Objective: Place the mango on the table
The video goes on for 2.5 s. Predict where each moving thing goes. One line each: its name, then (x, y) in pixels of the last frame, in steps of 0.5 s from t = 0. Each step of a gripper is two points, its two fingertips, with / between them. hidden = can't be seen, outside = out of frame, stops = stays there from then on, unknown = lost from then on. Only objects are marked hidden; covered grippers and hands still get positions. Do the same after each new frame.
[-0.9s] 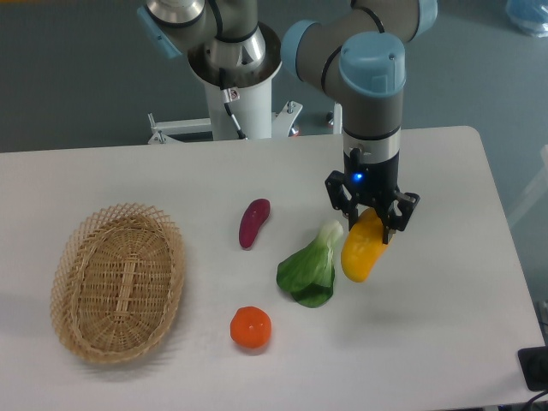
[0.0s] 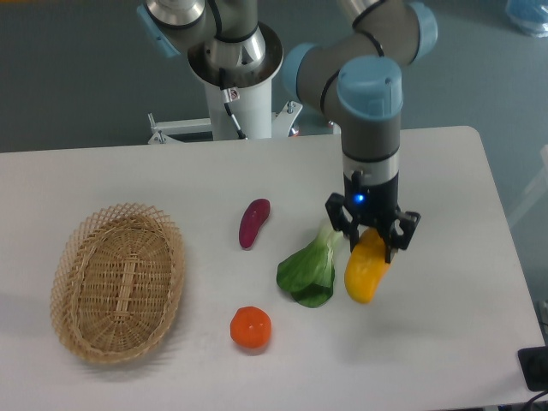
yellow mango: (366, 266) (361, 320) (343, 347) (336, 354) stops
gripper: (387, 255)/(356, 246) (384, 312)/(354, 302) (362, 344)/(335, 332) (356, 347)/(326, 331) (366, 347)/(322, 325) (370, 344)/(324, 322)

